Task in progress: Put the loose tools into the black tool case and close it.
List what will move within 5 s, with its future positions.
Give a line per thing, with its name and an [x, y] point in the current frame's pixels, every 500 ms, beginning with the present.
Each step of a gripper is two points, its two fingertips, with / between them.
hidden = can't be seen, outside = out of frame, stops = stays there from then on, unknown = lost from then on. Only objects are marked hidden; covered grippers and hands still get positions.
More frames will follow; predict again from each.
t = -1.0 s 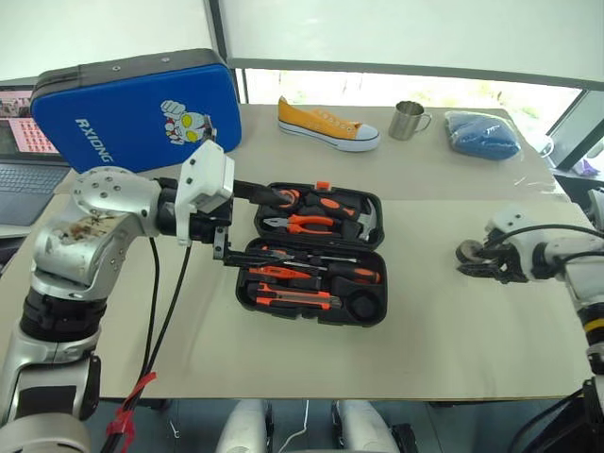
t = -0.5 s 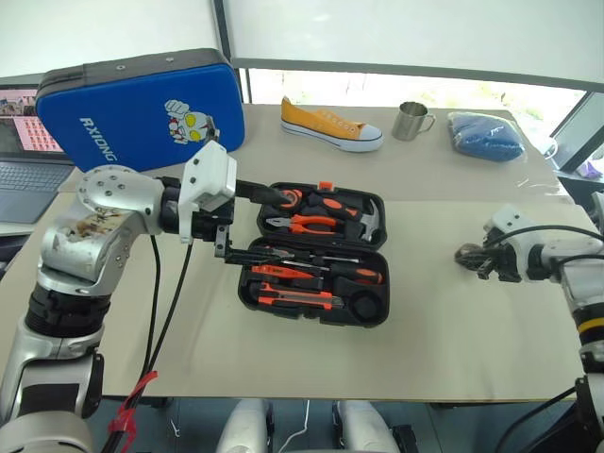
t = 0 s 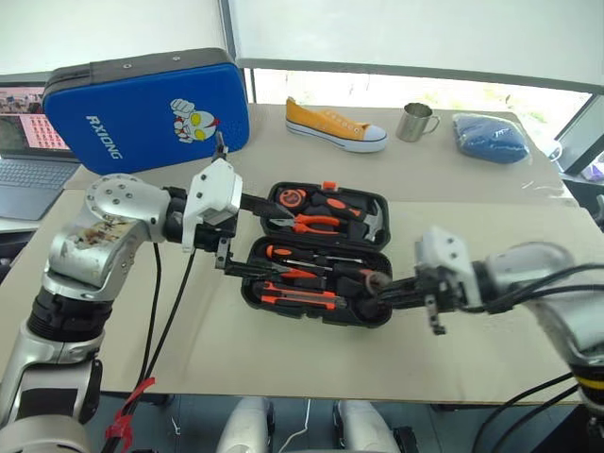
black tool case: [317, 256] [317, 256] [317, 256] [317, 256] [317, 256] [318, 256] [327, 272] [316, 300] stops
roll of black tape: [378, 285] [371, 298] [367, 306] [367, 306] [367, 306] [368, 307] [386, 319] [377, 354] [376, 358] stops
left gripper: [294, 216]/[280, 274] [293, 218]/[279, 275] [286, 225]/[273, 273] [246, 247]/[243, 258] [243, 257]/[241, 262] [248, 263]/[246, 269] [253, 290]/[252, 297] [236, 310]/[234, 318] [243, 282]/[242, 288] [250, 255]/[249, 259] [255, 254]/[254, 258]
right gripper: [377, 289]/[373, 301] [365, 282]/[360, 318] [368, 265]/[364, 303] [403, 273]/[403, 283] [399, 276]/[400, 281] [390, 278]/[390, 285] [402, 289]/[403, 296] [397, 327]/[397, 335] [387, 298]/[386, 304] [377, 269]/[374, 274] [379, 266]/[377, 271]

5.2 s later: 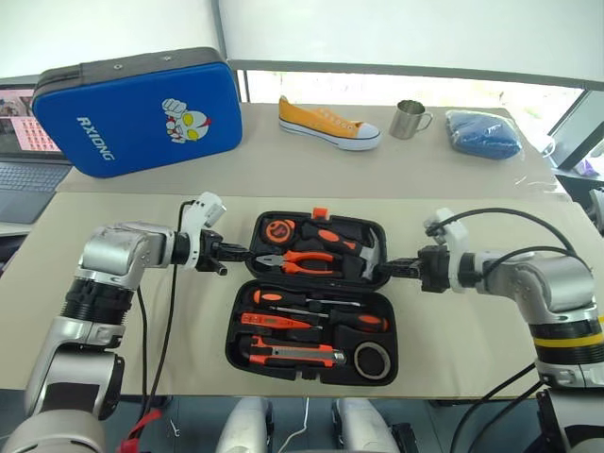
black tool case: [314, 300] [323, 271] [332, 251] [334, 260] [321, 296] [325, 294] [331, 290] [334, 288] [334, 288] [331, 288] [325, 285]
roll of black tape: [372, 360] [380, 334] [389, 314] [387, 306] hidden hidden hidden hidden hidden hidden hidden
left gripper: [256, 252]/[254, 257] [258, 233]/[256, 239] [264, 226]/[262, 231] [261, 232]/[261, 239] [209, 246]/[229, 275] [221, 277]/[232, 302] [248, 280]/[252, 291] [287, 218]/[286, 222] [341, 276]/[339, 280] stops
right gripper: [379, 265]/[377, 270] [390, 242]/[389, 249] [396, 228]/[396, 235] [402, 243]/[398, 248] [446, 253]/[422, 283] [422, 294]/[410, 324] [398, 293]/[393, 307] [412, 311]/[412, 315] [400, 313]/[400, 317] [377, 317]/[377, 322] [366, 309]/[366, 314]

